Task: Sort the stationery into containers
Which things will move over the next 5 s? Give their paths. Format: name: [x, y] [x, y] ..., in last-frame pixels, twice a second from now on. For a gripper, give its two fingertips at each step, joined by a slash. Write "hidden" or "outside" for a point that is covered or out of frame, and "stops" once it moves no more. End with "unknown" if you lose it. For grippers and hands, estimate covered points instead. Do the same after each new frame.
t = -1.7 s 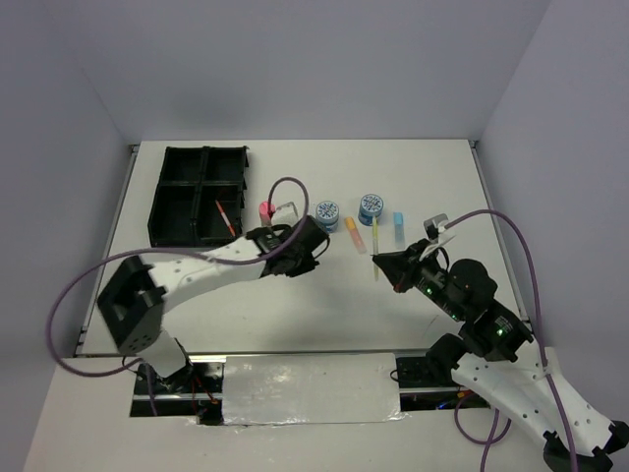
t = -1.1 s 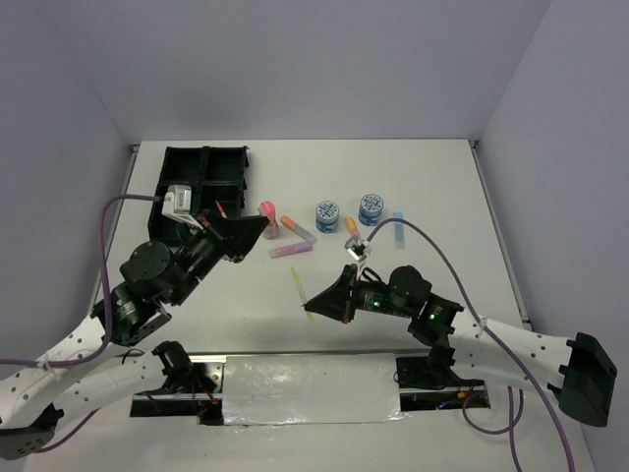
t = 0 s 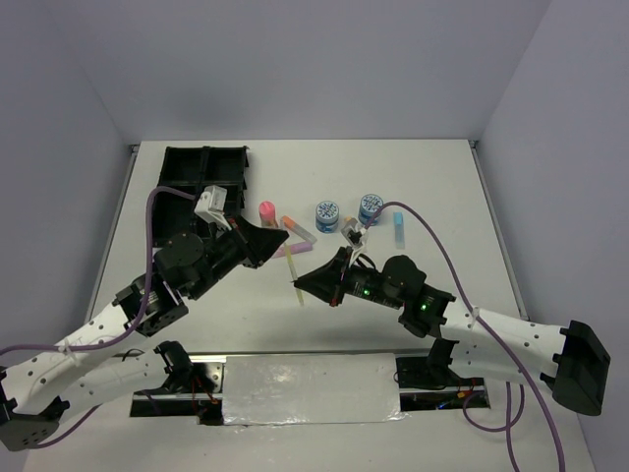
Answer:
thin yellow pen: [294, 274] [295, 272] [297, 270] [301, 264] [303, 257] [305, 251] [308, 250] [309, 248] [309, 243] [307, 237] [307, 227]
robot's left gripper: [285, 232]/[287, 232] [286, 229]/[288, 229] [288, 229]/[290, 229] [291, 231]/[293, 231] [295, 229]/[297, 230] [300, 226]/[302, 227] [304, 226]/[306, 227] [307, 225]/[308, 225] [308, 221]/[309, 222] [305, 214]/[306, 214] [298, 231]/[319, 240]
robot's right gripper: [295, 280]/[295, 280] [297, 279]/[297, 279] [299, 277]/[299, 277] [302, 269]/[302, 269] [304, 266]/[304, 266] [310, 258]/[310, 258] [310, 259]/[310, 259] [311, 255]/[311, 255] [310, 251]/[310, 251] [311, 242]/[311, 242] [312, 226]/[312, 226]

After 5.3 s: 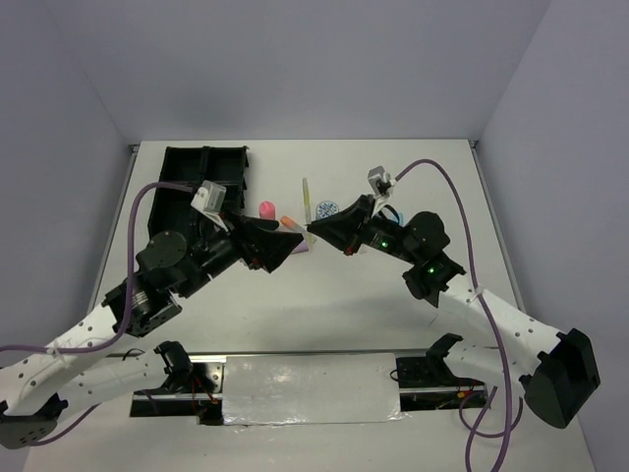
thin yellow pen: [308, 214] [227, 184] [213, 194] [217, 208] [217, 218] stops
robot's left gripper: [279, 223]/[301, 234] [152, 258]/[186, 240] [149, 261]/[186, 249] [152, 259]/[188, 248] [157, 258]/[193, 247] [208, 253]/[243, 248] [277, 254]/[310, 262] [289, 240]/[315, 257] [285, 245]/[308, 261] [297, 261]/[303, 266] [270, 207]/[278, 209]
robot's right gripper: [308, 224]/[308, 224] [227, 193]/[227, 193] [218, 202]/[218, 202] [218, 206]/[222, 204] [216, 217]/[233, 207] [321, 183]/[355, 165] [373, 243]/[407, 234] [365, 256]/[396, 242] [360, 260]/[390, 243] stops

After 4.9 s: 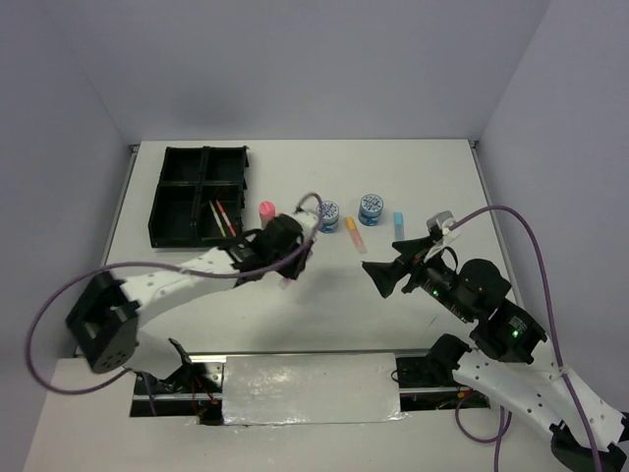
purple highlighter: [295, 269] [240, 183] [220, 151] [224, 160] [228, 167] stops
peach highlighter with yellow-orange cap: [355, 235] [355, 235] [355, 235] [355, 235] [355, 235] [355, 235] [355, 235] [353, 236] [323, 241] [289, 244] [279, 230]
robot's left gripper: [295, 260]/[302, 265] [218, 131]/[227, 130] [212, 134]/[220, 132] [218, 148]/[225, 146] [211, 160]/[233, 155] [193, 120]/[222, 107] [175, 209]/[209, 202] [187, 233]/[220, 229] [242, 233]/[264, 236] [275, 227]/[294, 230] [283, 221]/[290, 222]
robot's right gripper: [363, 261]/[392, 243] [353, 264]/[380, 244] [342, 278]/[364, 257] [338, 277]/[361, 256] [338, 275]/[361, 255] [343, 250]/[373, 243] [349, 243]/[372, 236] [358, 245]/[359, 244] [322, 257]/[329, 254] [293, 252]/[300, 250] [281, 254]/[287, 251]

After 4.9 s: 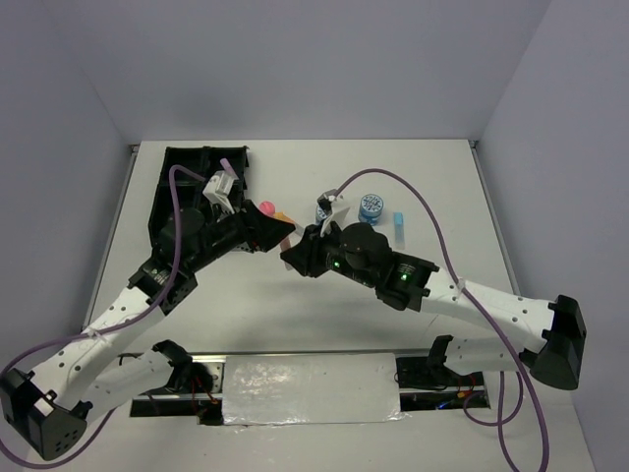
peach highlighter with yellow-orange cap: [284, 242] [265, 198] [244, 172] [220, 158] [227, 163] [236, 168] stops
blue highlighter: [399, 230] [399, 230] [399, 230] [399, 230] [399, 230] hidden hidden hidden [396, 229] [343, 216] [300, 229]
robot's left gripper: [277, 222]/[293, 225] [282, 213]/[288, 213] [218, 128]/[225, 126] [206, 139]/[212, 136] [210, 146]/[224, 141] [204, 144]/[227, 131] [173, 187]/[206, 175] [178, 237]/[211, 229] [178, 234]/[210, 227] [256, 212]/[275, 213] [287, 217]/[303, 216]
robot's right gripper: [283, 254]/[290, 250] [276, 256]/[303, 242] [325, 250]/[351, 237] [333, 272]/[357, 255] [328, 277]/[352, 260] [344, 257]/[373, 251] [378, 231]/[409, 235] [388, 240]/[403, 240] [400, 245]/[407, 246] [336, 238]/[343, 236] [297, 247]/[304, 243]

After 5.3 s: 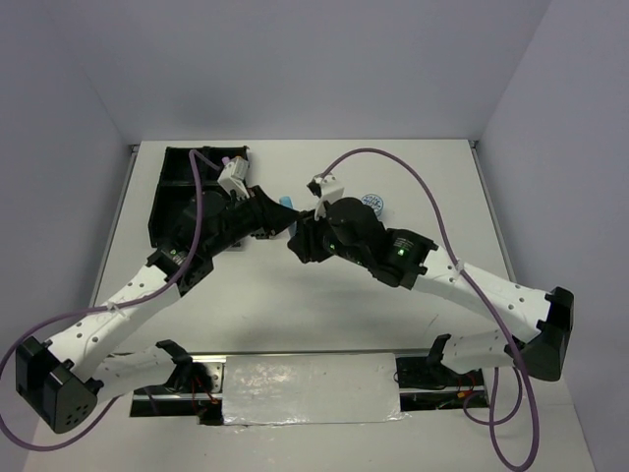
blue highlighter: [291, 223] [221, 140] [225, 149] [226, 159] [220, 168] [218, 171] [218, 171] [218, 171] [218, 171] hidden [218, 171]
grey highlighter with orange cap: hidden [299, 229] [299, 229] [299, 229] [299, 229] [299, 229] [299, 229] [299, 230] [318, 222] [309, 229] [301, 222]
robot's left gripper: [294, 213]/[299, 212] [213, 122]/[220, 119] [221, 141]/[227, 139] [222, 162]/[231, 160] [196, 117]/[225, 105] [163, 189]/[195, 174] [154, 230]/[189, 220] [162, 233]/[197, 225] [211, 222]/[235, 218] [279, 206]/[301, 207] [299, 205]/[305, 204]
robot's right gripper: [288, 244]/[303, 237] [325, 235]/[356, 224] [327, 260]/[355, 245] [327, 261]/[355, 245] [314, 260]/[342, 245] [289, 221]/[305, 209] [292, 240]/[305, 229] [301, 241]/[307, 237] [318, 232]/[325, 228] [306, 238]/[314, 235] [298, 230]/[306, 228]

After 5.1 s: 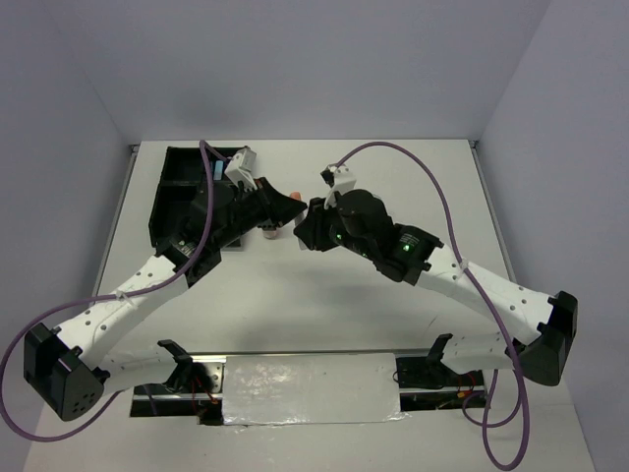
grey highlighter with orange cap: [300, 221] [240, 159] [231, 151] [228, 155] [227, 170] stops
robot's left gripper: [302, 203]/[303, 203] [236, 137]/[242, 136] [222, 137]/[227, 136] [225, 139]/[230, 139] [211, 140]/[238, 136] [215, 148]/[248, 143] [240, 227]/[271, 229] [250, 226]/[278, 227] [264, 217]/[279, 217] [248, 181]/[266, 180] [159, 119]/[174, 110]
robot's right gripper: [296, 230]/[304, 228] [318, 232]/[348, 224] [325, 252]/[353, 240] [323, 255]/[350, 242] [323, 255]/[351, 241] [332, 251]/[360, 238] [345, 260]/[373, 247] [345, 265]/[373, 251] [341, 269]/[368, 254] [342, 268]/[369, 253] [334, 272]/[359, 255]

